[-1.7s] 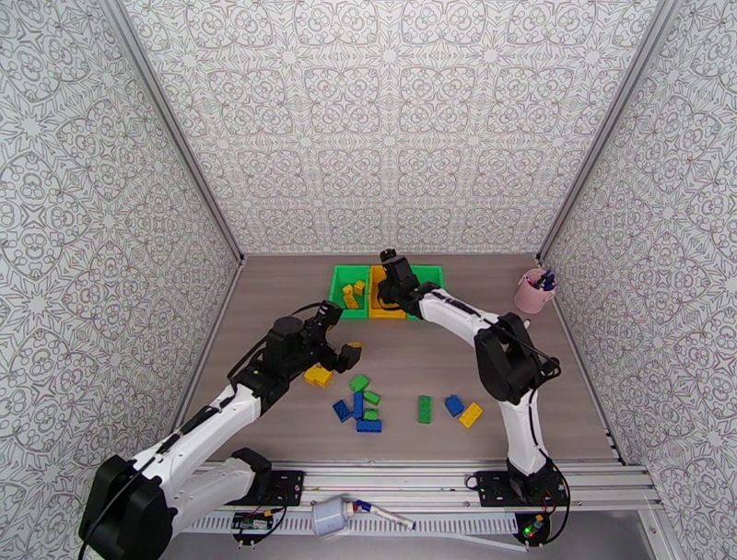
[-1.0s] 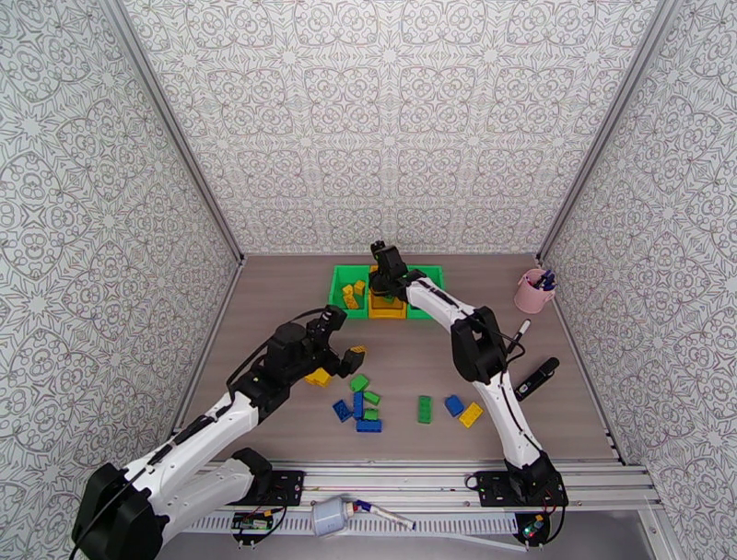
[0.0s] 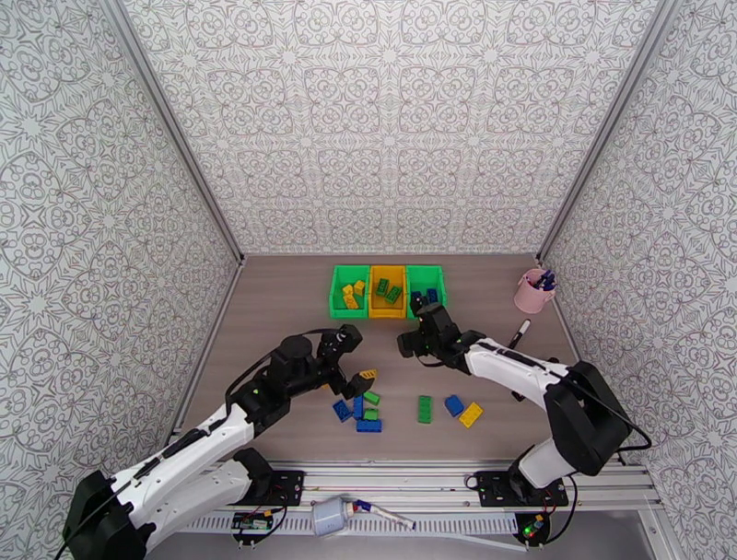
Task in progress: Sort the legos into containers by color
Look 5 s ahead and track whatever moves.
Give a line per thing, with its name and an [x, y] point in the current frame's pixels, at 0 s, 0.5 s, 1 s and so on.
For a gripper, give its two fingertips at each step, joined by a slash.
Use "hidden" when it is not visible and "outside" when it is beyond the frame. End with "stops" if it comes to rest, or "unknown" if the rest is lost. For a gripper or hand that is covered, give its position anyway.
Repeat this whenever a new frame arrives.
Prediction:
long dark green lego brick: [425, 409] [425, 409] [425, 409] hidden hidden hidden hidden [391, 296] stops
left gripper: [357, 340]/[377, 373] [362, 349]/[377, 386] [371, 357]/[380, 398] [372, 359]/[380, 402] [371, 358]/[380, 400] [366, 348]/[379, 385] [355, 336]/[377, 366] [349, 331]/[372, 359] [354, 335]/[373, 366] [365, 349]/[374, 391] [370, 354]/[377, 396]
right gripper: [404, 346]/[428, 342] [411, 366]/[435, 363] [414, 388]/[437, 387] [416, 407]/[437, 406] [418, 404]/[431, 403] [408, 368]/[421, 367] [392, 310]/[405, 309] [384, 294]/[398, 293] [386, 298]/[406, 296] [408, 323]/[431, 319] [441, 380]/[463, 373]

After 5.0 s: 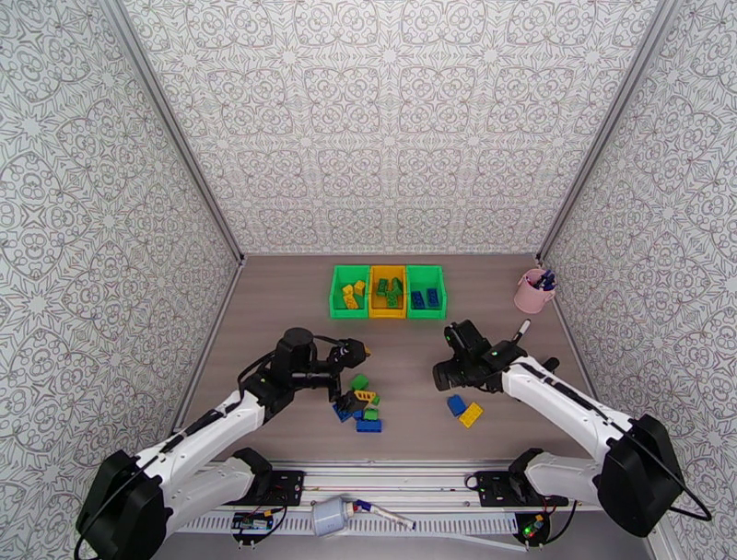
short blue lego brick: [456, 404] [456, 404] [456, 404] [456, 403] hidden hidden [421, 296] stops
left gripper: [370, 354]/[377, 396] [371, 355]/[377, 398] [372, 356]/[377, 399] [371, 355]/[377, 397] [368, 347]/[377, 388] [355, 336]/[375, 371] [352, 335]/[374, 370] [360, 342]/[374, 382] [365, 350]/[374, 393] [368, 358]/[372, 403] [370, 362]/[371, 407]
right gripper: [441, 380]/[463, 373] [444, 394]/[464, 387] [447, 405]/[464, 399] [446, 395]/[459, 391] [428, 348]/[442, 345] [416, 304]/[428, 302] [416, 292]/[434, 289] [430, 314]/[451, 315] [443, 348]/[465, 353] [456, 389]/[477, 399] [462, 410]/[481, 419]

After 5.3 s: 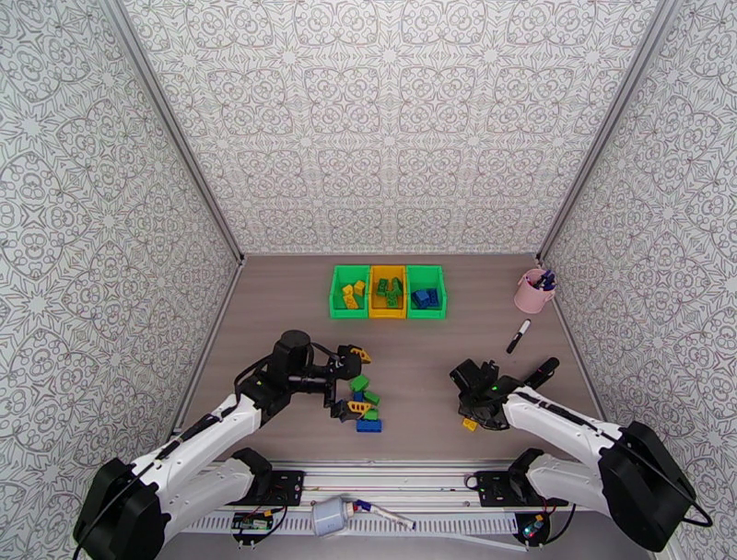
long yellow lego brick: [473, 418] [472, 417] hidden hidden hidden [358, 301] stops
left gripper: [370, 363]/[371, 408] [370, 363]/[372, 407] [351, 354]/[365, 390] [333, 345]/[357, 373] [329, 343]/[355, 370] [318, 350]/[346, 363] [315, 359]/[343, 364] [314, 367]/[340, 372] [315, 374]/[336, 380] [317, 377]/[332, 382] [323, 355]/[336, 359]
right gripper: [465, 414]/[481, 419] [465, 411]/[480, 415] [421, 357]/[435, 359] [376, 303]/[389, 303] [353, 288]/[369, 286] [350, 289]/[374, 283] [375, 322]/[402, 312] [388, 344]/[415, 330] [386, 351]/[414, 335] stops

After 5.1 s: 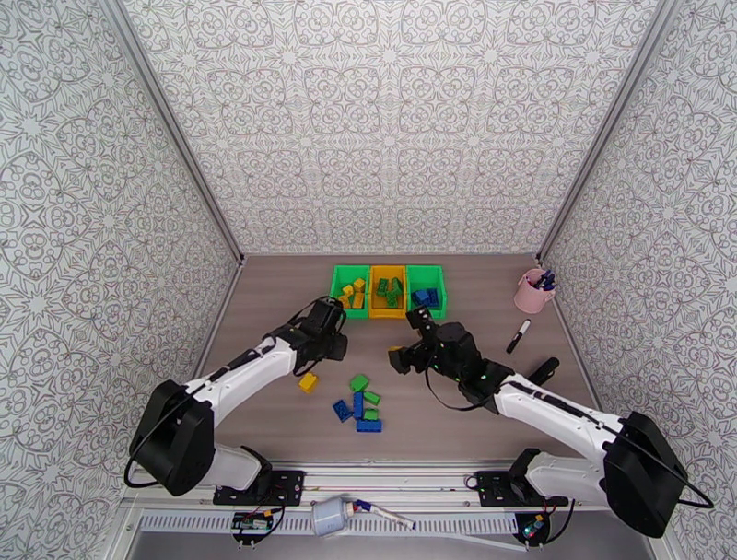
left gripper: [325, 349]/[337, 353] [336, 301]/[349, 303] [340, 292]/[358, 294] [310, 300]/[340, 300] [292, 309]/[324, 307] [291, 312]/[323, 311] [292, 312]/[325, 312] [297, 315]/[329, 318] [308, 321]/[339, 328] [331, 327]/[359, 341] [334, 329]/[361, 346]
right gripper: [389, 350]/[418, 334] [382, 345]/[411, 330] [382, 342]/[410, 326] [377, 371]/[398, 356] [366, 397]/[383, 383] [366, 403]/[377, 391] [367, 402]/[376, 393] [369, 395]/[377, 386] [376, 365]/[384, 357] [391, 323]/[401, 319] [384, 309]/[398, 304]

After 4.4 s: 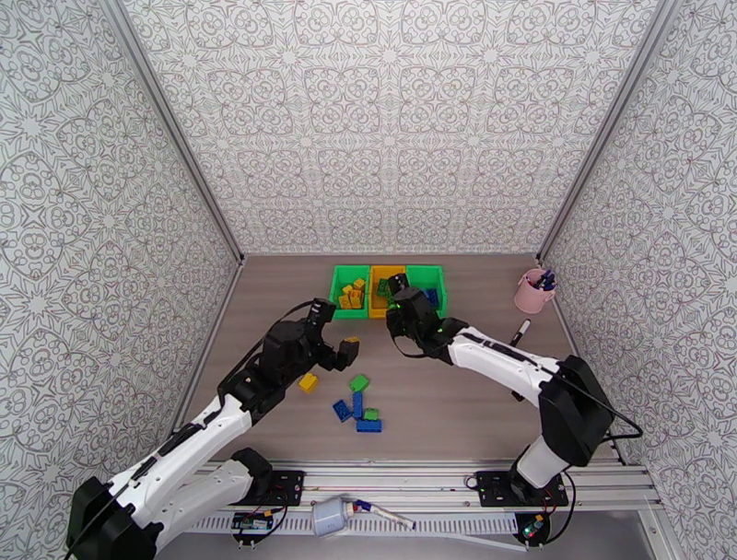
left gripper: [330, 326]/[358, 340] [334, 328]/[361, 345] [337, 330]/[363, 350] [342, 342]/[366, 362] [348, 356]/[369, 374] [351, 370]/[369, 386] [353, 378]/[366, 390] [354, 378]/[365, 387] [358, 364]/[368, 372] [363, 342]/[374, 349] [379, 302]/[390, 308]
right gripper: [393, 326]/[402, 321] [385, 312]/[399, 307] [378, 298]/[396, 293] [387, 313]/[409, 303] [400, 336]/[426, 320] [407, 352]/[434, 333] [410, 359]/[435, 339] [410, 361]/[435, 340] [408, 355]/[434, 335] [404, 345]/[433, 327] [404, 333]/[435, 319]

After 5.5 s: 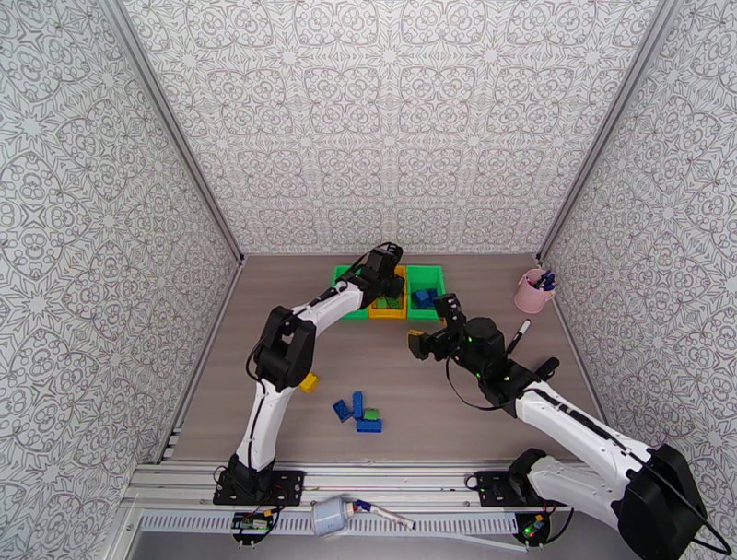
left gripper: [382, 288]/[395, 293] [371, 285]/[392, 291] [347, 296]/[376, 301] [320, 308]/[349, 312] [315, 310]/[343, 312] stops
right gripper: [409, 333]/[440, 320] [404, 338]/[435, 322] [390, 359]/[416, 340] [374, 412]/[382, 386] [368, 436]/[370, 407] [369, 441]/[370, 413] [371, 442]/[372, 416] [373, 444]/[374, 420] [374, 442]/[376, 421] [377, 433]/[380, 415] [381, 414]/[390, 399]

